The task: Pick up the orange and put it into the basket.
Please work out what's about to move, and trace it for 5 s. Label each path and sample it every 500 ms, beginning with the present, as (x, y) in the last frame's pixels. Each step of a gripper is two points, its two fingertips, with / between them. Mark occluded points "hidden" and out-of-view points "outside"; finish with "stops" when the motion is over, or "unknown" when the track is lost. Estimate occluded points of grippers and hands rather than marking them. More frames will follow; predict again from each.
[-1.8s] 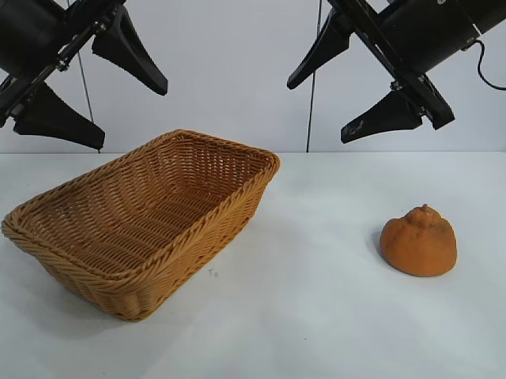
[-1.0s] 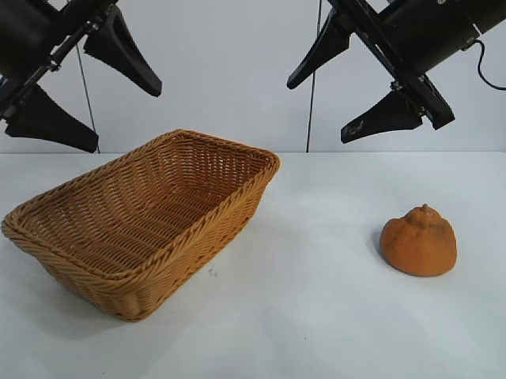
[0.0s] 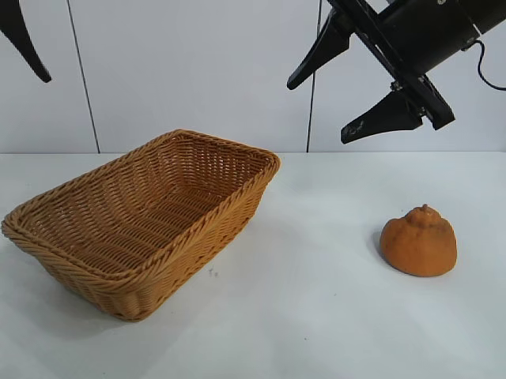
brown wicker basket: (141, 223) (141, 223) (141, 223) (141, 223) (158, 218) (192, 205) (205, 209) (206, 225) stops
robot's left gripper: outside/(26, 91) outside/(23, 172) outside/(45, 220) (22, 310)/(73, 271) (47, 289)/(55, 283) (74, 201)/(82, 197) (101, 199)/(108, 197) (105, 220)/(118, 217) (77, 189)/(121, 183) (8, 99)/(54, 100) outside

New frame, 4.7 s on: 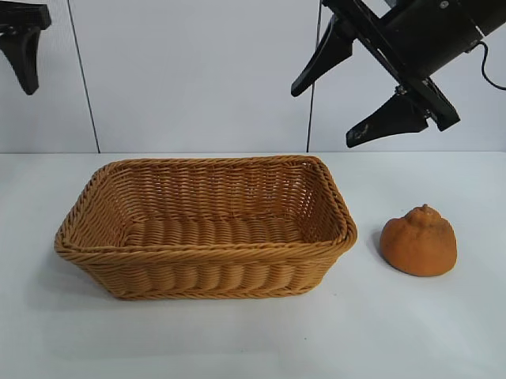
orange with knobby top: (418, 242) (418, 242) (418, 242) (418, 242) (418, 242) (418, 242) (418, 242) (416, 229) (419, 149) (394, 91) (255, 123)
robot's left gripper: outside/(19, 90) outside outside stops
robot's right gripper: (305, 113)/(339, 144) (306, 114)/(340, 145) (306, 115)/(340, 145) (311, 123)/(346, 152) (330, 145)/(369, 168) (416, 133)/(463, 138) (426, 183)/(470, 192) (415, 259)/(449, 266) (434, 203)/(437, 203) (408, 100)/(410, 101) (244, 116)/(247, 117)

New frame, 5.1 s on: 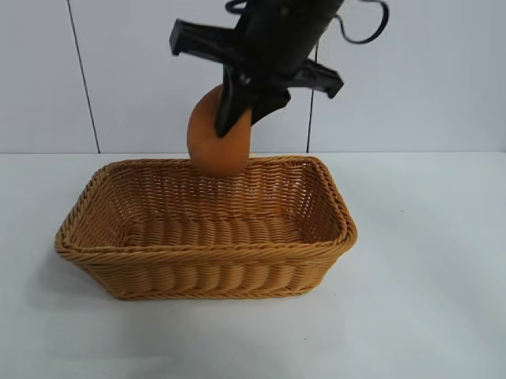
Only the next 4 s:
orange with knobby top: (220, 131) (218, 219) (223, 222) stops
robot's right gripper: (224, 138)/(227, 139) (220, 233)/(222, 233) (207, 201)/(251, 201) (240, 78)/(284, 76) (404, 68)/(449, 66) (467, 89)/outside outside outside outside

